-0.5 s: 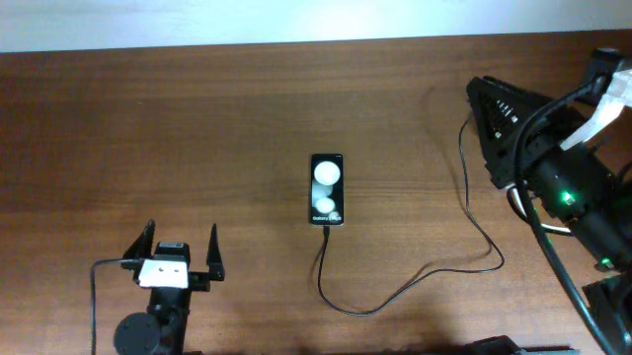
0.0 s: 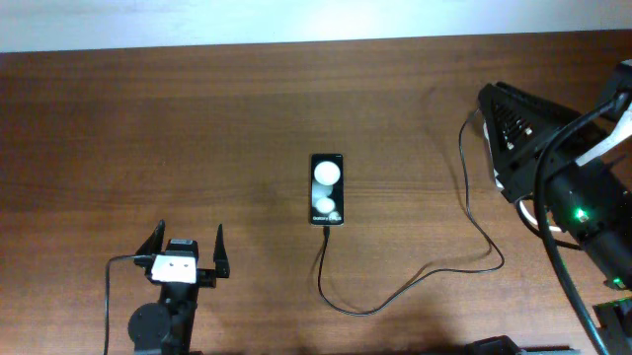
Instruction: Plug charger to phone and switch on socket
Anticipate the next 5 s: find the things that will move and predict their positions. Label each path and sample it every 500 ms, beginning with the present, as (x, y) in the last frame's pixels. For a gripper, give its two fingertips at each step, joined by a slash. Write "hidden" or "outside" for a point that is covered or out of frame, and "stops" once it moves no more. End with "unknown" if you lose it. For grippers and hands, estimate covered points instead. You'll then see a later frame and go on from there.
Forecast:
robot's right gripper: (485, 89)/(493, 87) (486, 89)/(494, 87) (502, 52)/(503, 52) (550, 121)/(550, 122) (533, 133)/(533, 133) (516, 138)/(516, 138) (511, 144)/(511, 144) (520, 135)/(520, 135) (498, 148)/(498, 148) (630, 77)/(630, 77) outside

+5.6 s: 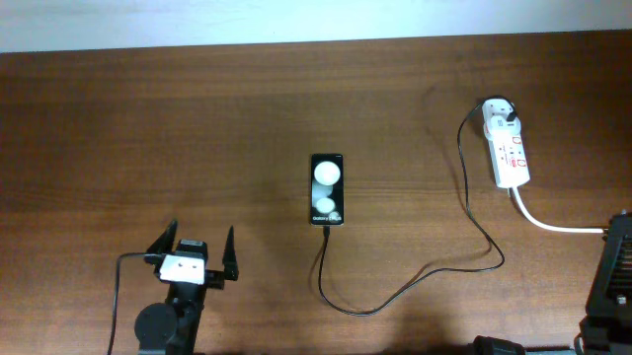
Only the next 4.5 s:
robot's right gripper: (624, 208)/(626, 207) outside outside outside (473, 198)/(512, 200) (441, 217)/(488, 216) (442, 213)/(488, 212) (442, 215)/(494, 210) stops

